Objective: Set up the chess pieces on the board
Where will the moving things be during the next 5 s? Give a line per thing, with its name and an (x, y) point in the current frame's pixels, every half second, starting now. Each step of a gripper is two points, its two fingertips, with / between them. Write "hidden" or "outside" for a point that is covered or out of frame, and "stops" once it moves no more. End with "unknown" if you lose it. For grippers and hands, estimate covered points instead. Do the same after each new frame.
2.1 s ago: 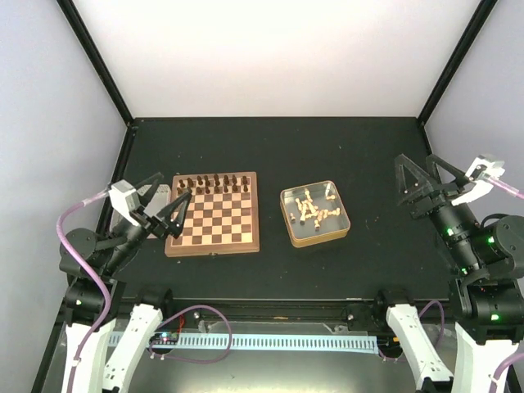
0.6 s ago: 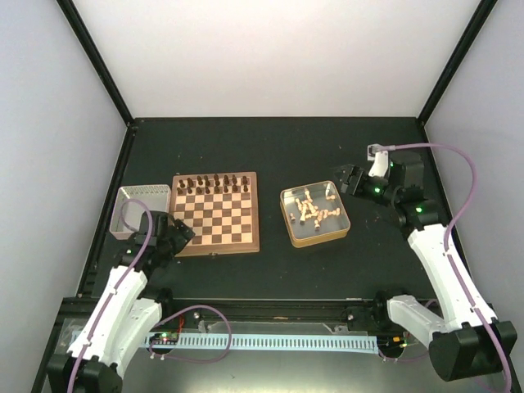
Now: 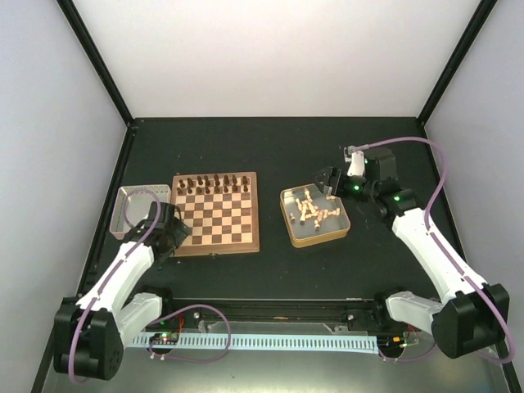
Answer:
wooden chessboard with dark pieces: (213, 214) (225, 204) (232, 198) stops
small light chess piece: (320, 216) (320, 216) hidden hidden hidden hidden (284, 199) hidden hidden hidden hidden
robot's left gripper: (162, 255)/(182, 231) (177, 244)/(190, 231) (185, 232)/(199, 220) (181, 211)/(197, 200) (180, 200)/(197, 190) (176, 189)/(194, 180) (174, 173)/(194, 171) (158, 164)/(183, 169) (147, 163)/(178, 166) stops
robot's right gripper: (311, 177)/(329, 181) (314, 177)/(329, 181) (315, 203)/(321, 203) (318, 211)/(324, 211) (318, 214)/(322, 213) (319, 200)/(321, 200) (286, 198)/(288, 198) (252, 189)/(254, 189) (256, 200)/(258, 200) (247, 210)/(248, 209) (249, 217)/(251, 216)

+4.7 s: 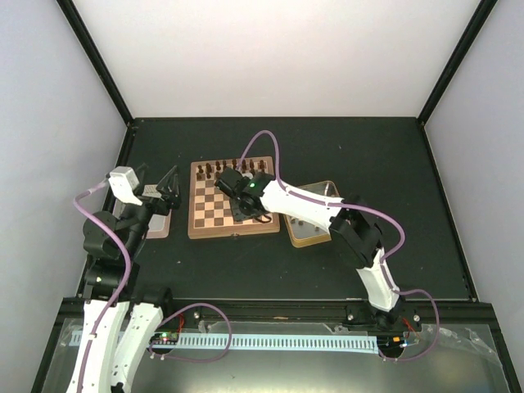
robot's right gripper: (246, 211)/(248, 211) (245, 217)/(250, 215) (242, 217)/(252, 214) (260, 187)/(271, 187) (317, 209)/(325, 210) (322, 210)/(332, 211) (325, 211)/(327, 211) (309, 194)/(311, 194) (270, 207)/(273, 206) (267, 214)/(270, 213) (264, 216)/(268, 214)

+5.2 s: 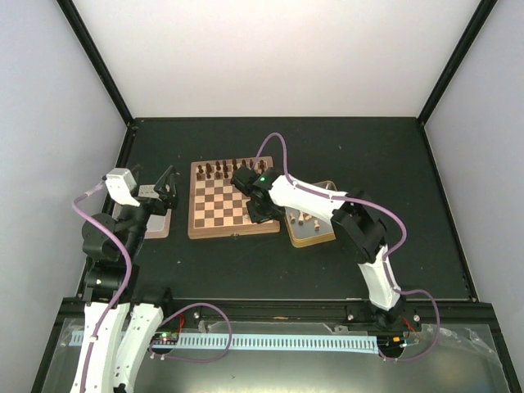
tall light chess piece: (301, 214) (301, 214) (301, 214) (301, 214) (301, 214) hidden (273, 193) (257, 195) (254, 200) (244, 201) (226, 199)
robot's left gripper: (140, 166)/(173, 167) (140, 166)/(173, 167) (142, 164)/(175, 167) (149, 163)/(181, 167) (154, 161)/(185, 166) (167, 161)/(194, 167) (222, 178)/(233, 178) (245, 186)/(251, 181) (250, 194)/(253, 192) (249, 195)/(251, 195) (219, 194)/(223, 193)
robot's right gripper: (263, 217)/(269, 215) (262, 212)/(271, 210) (306, 201)/(316, 200) (298, 206)/(306, 205) (298, 210)/(305, 209) (300, 206)/(303, 205) (278, 190)/(281, 189) (254, 193)/(255, 190) (249, 199)/(250, 196) (248, 202)/(252, 195) (261, 194)/(274, 181)

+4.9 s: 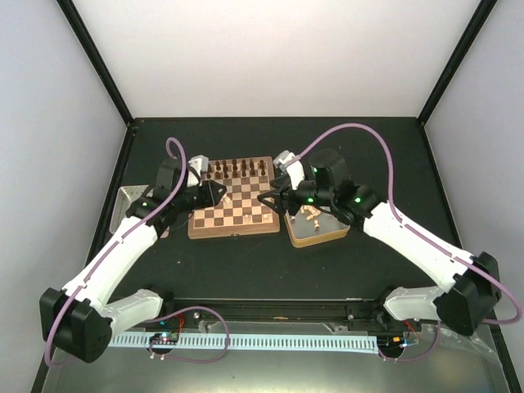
tall light chess piece: (226, 199) hidden hidden (225, 218) hidden hidden hidden hidden hidden hidden (237, 217)
robot's left gripper: (222, 191)/(226, 190) (225, 211)/(229, 211) (217, 214)/(234, 214) (205, 206)/(229, 204) (220, 227)/(233, 227) (220, 221)/(228, 221) (226, 221)/(230, 221) (232, 220)/(236, 220) (233, 219)/(238, 219) (228, 213)/(242, 214) (187, 185)/(209, 183)
robot's right gripper: (259, 198)/(270, 184) (271, 192)/(286, 183) (272, 190)/(288, 182) (278, 186)/(295, 180) (293, 183)/(311, 182) (292, 185)/(310, 183) (292, 186)/(309, 184) (291, 187)/(308, 185) (290, 187)/(307, 185) (291, 188)/(308, 187) (305, 191)/(322, 192)

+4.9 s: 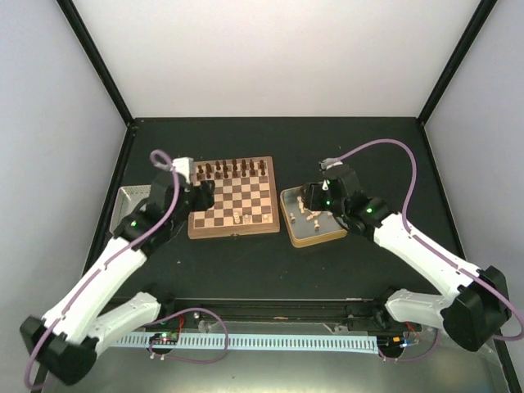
light chess piece: (301, 205) (301, 205) (301, 205) (301, 205) (301, 205) (301, 201) (301, 200) (302, 198) (305, 197) stops
robot's left gripper: (193, 185)/(214, 183) (169, 174)/(196, 173) (172, 170)/(199, 170) (174, 171)/(201, 171) (178, 172)/(205, 172) (229, 185)/(247, 189) (279, 204)/(290, 206) (295, 207)/(300, 208) (295, 208)/(301, 210) (298, 203)/(306, 207) (298, 203)/(301, 205)
robot's right gripper: (302, 189)/(319, 189) (313, 214)/(327, 214) (307, 208)/(315, 207) (304, 207)/(312, 205) (308, 201)/(310, 201) (304, 190)/(306, 190) (303, 190)/(305, 191) (304, 190)/(305, 190) (308, 186)/(310, 187) stops

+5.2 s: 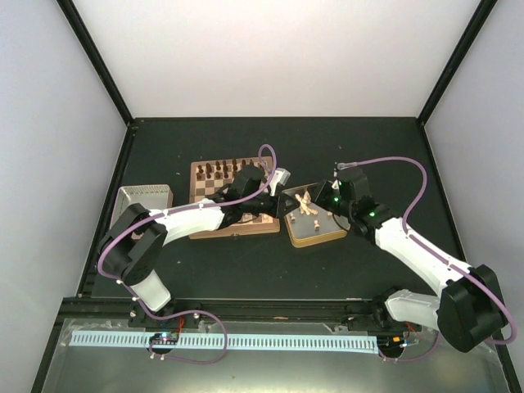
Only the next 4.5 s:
light chess piece: (306, 197) (307, 197) (306, 197) (303, 197) (300, 199) (297, 201) (295, 203) (290, 205) (280, 206) hidden
robot's left gripper: (297, 204)/(299, 205) (298, 201)/(302, 202) (298, 205)/(305, 209) (302, 203)/(304, 204) (299, 202)/(300, 205) (296, 199)/(298, 204) (295, 204)/(296, 209) (284, 191)/(292, 211) (189, 168)/(222, 181) (160, 177)/(196, 186)
robot's right gripper: (309, 188)/(310, 189) (310, 187)/(311, 188) (308, 186)/(310, 187) (303, 189)/(305, 190) (299, 187)/(310, 188) (299, 202)/(308, 199) (295, 201)/(299, 200) (297, 198)/(299, 198) (276, 204)/(277, 204) (254, 211)/(256, 211)

